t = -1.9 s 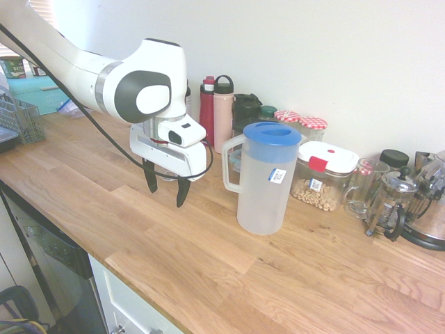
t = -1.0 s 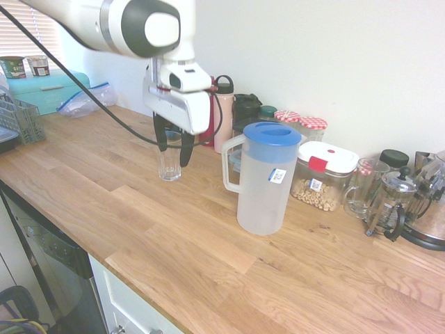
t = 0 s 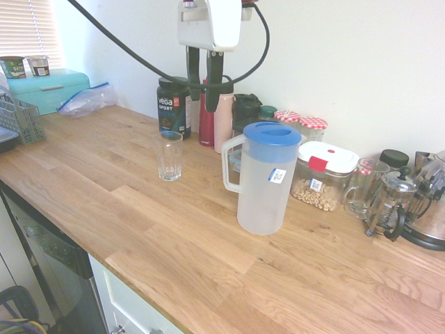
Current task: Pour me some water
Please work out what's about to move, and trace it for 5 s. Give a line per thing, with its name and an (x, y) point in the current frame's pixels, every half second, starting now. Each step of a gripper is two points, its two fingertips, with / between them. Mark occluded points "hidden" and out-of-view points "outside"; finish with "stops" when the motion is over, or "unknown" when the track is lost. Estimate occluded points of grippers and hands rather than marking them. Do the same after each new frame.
translucent pitcher with blue lid: (264, 177) (264, 177) (264, 177) (264, 177) (264, 177) (266, 175) (267, 173) (261, 164) (237, 145) (197, 144) (186, 153)
gripper: (213, 107)/(199, 98) (229, 141)/(214, 127) (240, 160)/(225, 144) (240, 164)/(225, 149) (239, 170)/(229, 158) (237, 170)/(232, 164) (240, 168)/(237, 165) (242, 159)/(238, 156) (217, 139)/(210, 136) (189, 139)/(182, 138) (188, 130)/(181, 129)

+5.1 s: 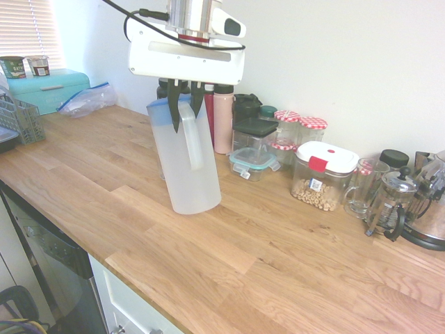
translucent pitcher with blue lid: (185, 154) (178, 153) (184, 150) (182, 150) (180, 150) (179, 150) (182, 150) (184, 149) (193, 142) (211, 129) (223, 135)
gripper: (187, 126)/(180, 126) (177, 123)/(171, 123) (183, 115)/(177, 116) (185, 114)/(179, 115) (182, 114)/(176, 115) (181, 112)/(176, 114) (185, 111)/(180, 113) (187, 111)/(182, 113) (196, 102)/(191, 103) (220, 103)/(215, 104) (226, 123)/(221, 123)

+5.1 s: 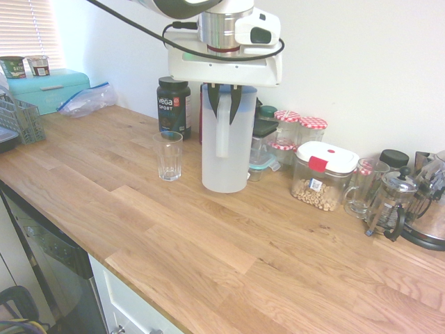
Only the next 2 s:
translucent pitcher with blue lid: (227, 136) (257, 153) (257, 169) (258, 182) (258, 182)
gripper: (231, 119)/(225, 118) (250, 138)/(244, 137) (250, 157)/(244, 155) (249, 171)/(243, 169) (249, 170)/(241, 167)

